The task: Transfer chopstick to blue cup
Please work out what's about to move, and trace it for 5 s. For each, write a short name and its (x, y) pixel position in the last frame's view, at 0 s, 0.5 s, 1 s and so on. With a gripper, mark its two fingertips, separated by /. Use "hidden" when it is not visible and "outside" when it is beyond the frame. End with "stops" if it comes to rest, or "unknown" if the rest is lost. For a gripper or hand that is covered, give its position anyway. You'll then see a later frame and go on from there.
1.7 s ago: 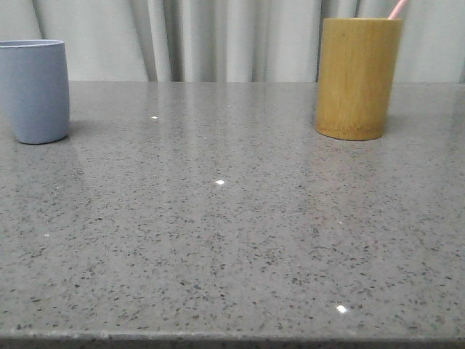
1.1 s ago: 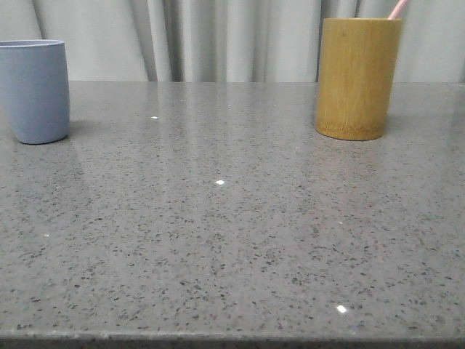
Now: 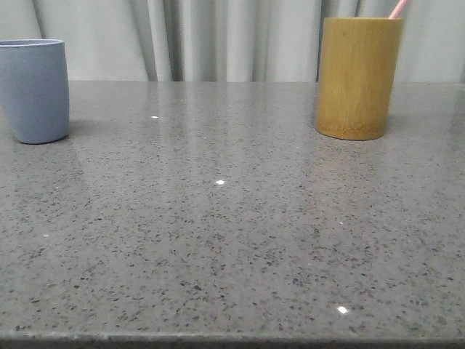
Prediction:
blue cup: (33, 91) (33, 91) (33, 91) (33, 91) (31, 91) (57, 91) (132, 88) (191, 87) (190, 90) stops
left gripper: outside outside outside outside (0, 53)/(12, 49) (28, 64)/(37, 61) (99, 63)/(111, 60) (156, 62)/(170, 59) (150, 64)/(177, 61) (140, 65)/(191, 60) outside

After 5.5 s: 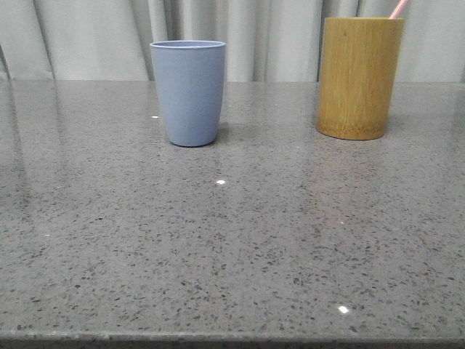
pink chopstick: (375, 48) (375, 48) (375, 48) (375, 48) (375, 48) (375, 47) (376, 30) (378, 7) (206, 6) (198, 15) (205, 40)

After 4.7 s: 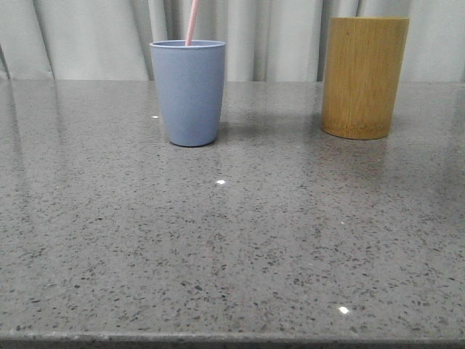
pink chopstick: (192, 22) (214, 52) stops

